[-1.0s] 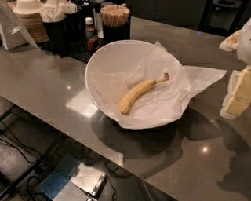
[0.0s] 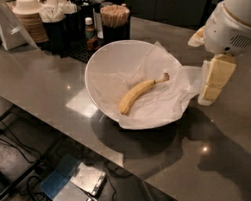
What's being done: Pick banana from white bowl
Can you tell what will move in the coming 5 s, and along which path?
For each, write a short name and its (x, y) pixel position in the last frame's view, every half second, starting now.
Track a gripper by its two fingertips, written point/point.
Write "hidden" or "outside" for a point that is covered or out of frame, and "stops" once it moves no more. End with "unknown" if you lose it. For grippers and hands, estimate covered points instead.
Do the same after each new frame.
robot gripper: (204, 102)/(190, 44) (191, 94)/(173, 40) (179, 92)/(162, 38) (167, 94)/(153, 41) (158, 100)/(148, 51) (153, 98)/(145, 58) (149, 96)/(143, 65) (144, 95)/(139, 71) (138, 99)/(135, 76) (140, 103)/(136, 79) (141, 107)/(136, 84)

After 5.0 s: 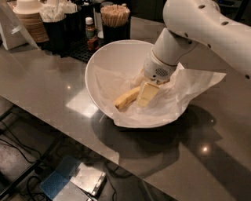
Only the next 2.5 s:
yellow banana: (139, 92) (140, 94) (138, 95) (141, 87) (151, 77) (159, 69)
robot gripper: (141, 107)/(136, 84) (140, 104)/(137, 88) (141, 102)/(140, 89) (146, 95)/(146, 82) (155, 86)/(155, 71) (163, 80)/(162, 63)

